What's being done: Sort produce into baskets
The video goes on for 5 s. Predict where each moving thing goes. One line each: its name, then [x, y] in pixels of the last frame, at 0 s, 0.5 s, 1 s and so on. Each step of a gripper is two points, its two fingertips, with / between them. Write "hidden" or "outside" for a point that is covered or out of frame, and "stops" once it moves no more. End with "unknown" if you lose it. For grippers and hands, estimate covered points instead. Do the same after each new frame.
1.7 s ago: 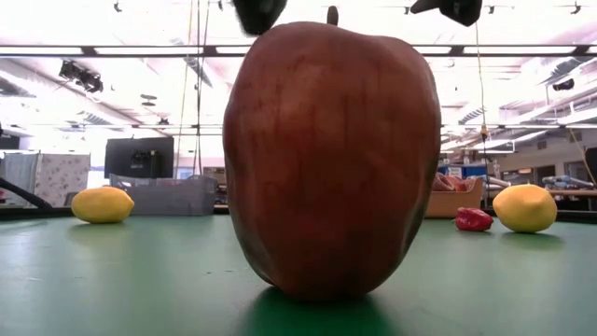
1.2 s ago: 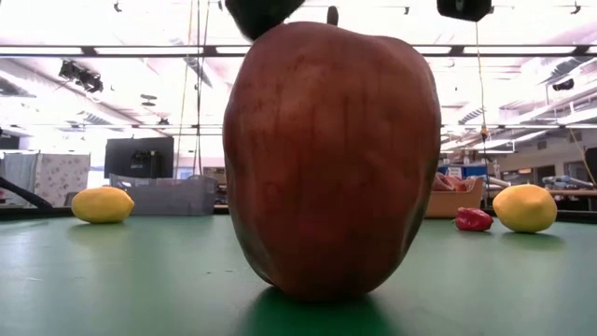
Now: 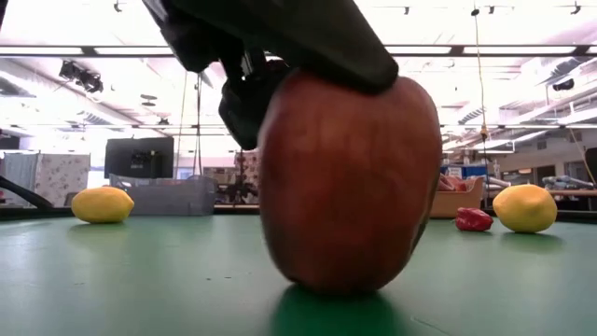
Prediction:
dark red apple: [350, 179] [370, 115] [374, 95] [377, 124] [407, 139] [416, 161] stops
robot's left gripper: [356, 163]/[374, 96] [361, 93]/[382, 62] [366, 86]/[384, 69] [370, 122]/[384, 106] [402, 132]/[413, 119] [408, 142]/[423, 131] [407, 143]/[426, 131] [409, 114]/[426, 98] [380, 82]/[389, 69] [320, 135]/[330, 125] [325, 128]/[334, 116]
robot's right gripper: outside outside outside [569, 56]/[582, 62] [569, 62]/[593, 66] [565, 62]/[590, 66] [568, 62]/[593, 65] [554, 63]/[576, 68] [527, 73]/[539, 77] [442, 63]/[451, 72] [457, 78]/[462, 84]

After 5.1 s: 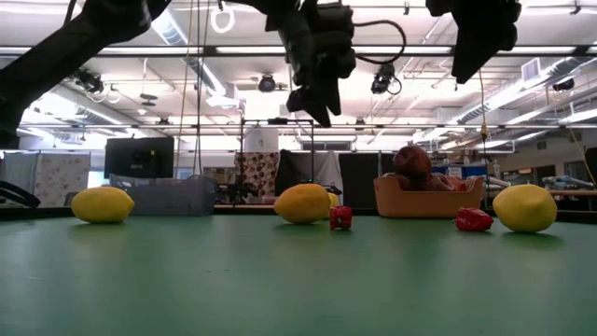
yellow lemon: [524, 208] [524, 208] [524, 208] [524, 208] [524, 208] [524, 208] [528, 207] [523, 207] [521, 206] [452, 143] [335, 40]
small red pepper: [474, 219] [474, 219] [474, 219] [474, 219] [474, 219] [474, 219] [474, 219] [474, 219] [474, 219] [459, 219] [436, 219]
robot's left gripper: [327, 127]/[336, 115] [308, 113]/[317, 103] [321, 62]/[329, 44] [336, 5]/outside outside outside outside outside [299, 86]/[301, 49] [242, 85]/[238, 41] [268, 45]/outside
robot's right gripper: [457, 78]/[462, 84] [460, 91]/[463, 97] [485, 118]/[488, 124] [511, 109]/[511, 117] [540, 130]/[553, 142] [519, 170]/[575, 188] [512, 209]/[568, 226] [508, 210]/[559, 225] [500, 211]/[558, 225] [415, 148]/[438, 174] [315, 17]/[327, 48]

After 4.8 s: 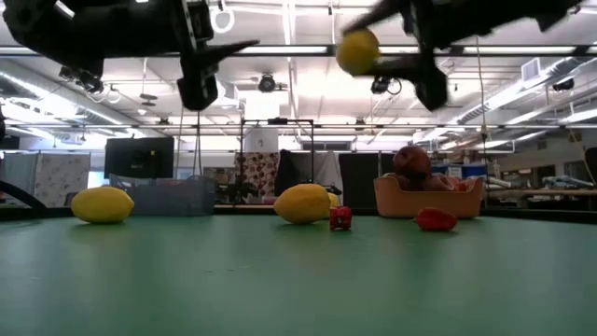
yellow lemon: [357, 51] [302, 22] [271, 2] [275, 0] [254, 26] hidden hidden hidden hidden hidden hidden
orange-yellow lemon: [303, 203] [303, 203] [303, 203] [303, 203] [303, 203] [303, 203] [303, 203] [303, 203] [303, 204] [290, 188] [261, 78]
robot's left gripper: [258, 39]/outside [278, 32]/outside [281, 14]/outside [281, 11]/outside [278, 32]/outside [154, 55]/[149, 5] outside outside outside outside [126, 43]/outside
robot's right gripper: [341, 34]/[351, 73] [274, 5]/[289, 30] outside/[276, 11] outside/[277, 11] [334, 3]/[350, 49] [337, 49]/[353, 78] [273, 97]/[290, 124] [293, 148]/[305, 153] [310, 189]/[311, 189] [305, 202]/[308, 204] [263, 77]/[270, 92]

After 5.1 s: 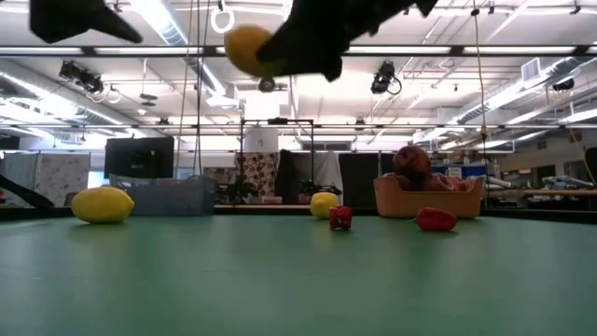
dark red apple: [411, 162] [411, 162] [412, 163] [414, 164] [416, 164] [415, 169] [402, 189] [394, 202] stops
orange-yellow lemon: [255, 51] [248, 26] [243, 7] hidden hidden hidden hidden hidden hidden hidden hidden
yellow lemon: [325, 205] [325, 205] [324, 205] [323, 205] [322, 205] [319, 204] [309, 205] [303, 205] stops
yellow lemon: [102, 204] [102, 204] [102, 204] [102, 204] [102, 204] [102, 204] [102, 204] [99, 204] [93, 204] [88, 204] hidden
robot's left gripper: [142, 40]/outside [218, 27]/outside [241, 10]/outside [198, 22]/outside [33, 37]/[39, 14] outside outside [64, 124]/[69, 120] [111, 187]/[110, 192] [98, 211]/[102, 214] [112, 117]/[119, 107]
robot's right gripper: [261, 58]/[268, 74] [245, 12]/[254, 32] [243, 6]/[256, 27] [261, 58]/[284, 84] [309, 162]/[334, 178] [308, 198]/[333, 212] [275, 152]/[293, 171] [229, 101]/[247, 128] [283, 69]/[297, 92] [295, 63]/[309, 85] [337, 119]/[352, 133]

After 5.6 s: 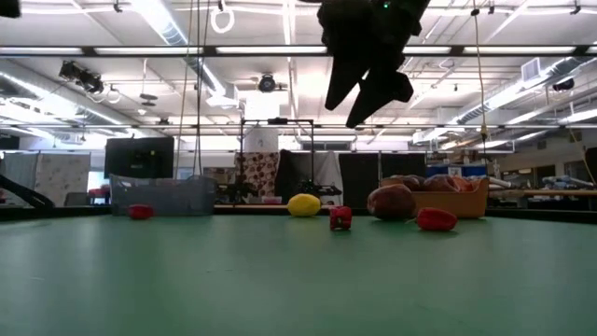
dark red apple: [392, 202] [392, 202] [392, 202] [392, 202] [392, 202] [392, 202] [392, 202] [398, 202] [418, 201] [439, 201] [449, 201]
robot's left gripper: outside outside outside [34, 43]/[18, 7] [157, 83]/[158, 63] [234, 99]/[245, 82] [227, 107]/[233, 96] [219, 111]/[227, 99] [217, 112]/[224, 101] [216, 112]/[223, 101] [227, 107]/[236, 95]
robot's right gripper: [330, 109]/[350, 127] [322, 85]/[350, 112] [332, 64]/[364, 99] [324, 108]/[344, 122] [343, 125]/[353, 142] [391, 149]/[388, 156] [367, 165]/[361, 166] [393, 205]/[381, 201] [405, 188]/[393, 186] [428, 200]/[414, 197] [429, 205]/[427, 203]

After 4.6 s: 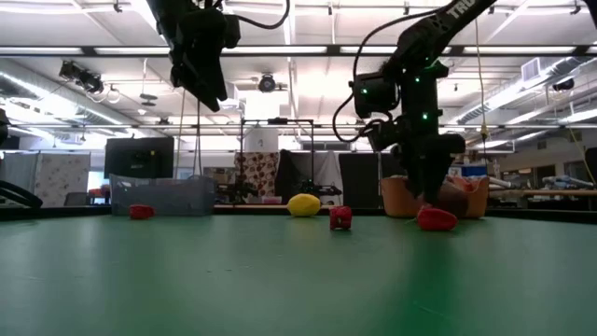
dark red apple: [443, 201] [450, 201] [453, 201] [453, 201] [453, 201] [438, 199] [419, 196] [465, 201] stops
robot's left gripper: [217, 111]/[225, 101] [227, 107]/[236, 95] [239, 100]/[249, 90] [226, 108]/[235, 98] [217, 111]/[226, 102] [213, 112]/[222, 103] [208, 114]/[217, 105] [207, 114]/[216, 105] [199, 132]/[203, 114] [196, 97]/[199, 70] [184, 34]/[180, 1]
robot's right gripper: [430, 203]/[419, 200] [428, 204]/[427, 204] [395, 195]/[395, 196] [403, 160]/[404, 163] [439, 179]/[448, 177] [439, 201]/[452, 200] [402, 136]/[409, 137] [390, 129]/[400, 136] [380, 122]/[396, 134] [384, 132]/[401, 145] [417, 164]/[435, 175]

